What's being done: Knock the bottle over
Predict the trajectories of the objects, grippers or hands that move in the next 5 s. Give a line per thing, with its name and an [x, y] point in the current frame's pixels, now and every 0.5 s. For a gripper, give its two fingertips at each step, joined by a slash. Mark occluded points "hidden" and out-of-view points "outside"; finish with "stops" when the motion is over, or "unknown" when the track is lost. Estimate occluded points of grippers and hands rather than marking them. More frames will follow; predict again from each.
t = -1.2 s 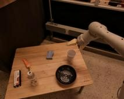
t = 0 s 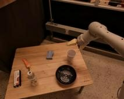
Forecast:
robot's right gripper: [68, 46]/[78, 49] [68, 46]/[78, 49] [68, 46]/[78, 49] [66, 41]/[77, 44] [61, 44]/[65, 44] [58, 49]/[61, 48] [56, 55]/[59, 54] [48, 74]/[51, 72] [37, 90]/[40, 86] [31, 81]/[33, 79] [29, 77]/[32, 75]

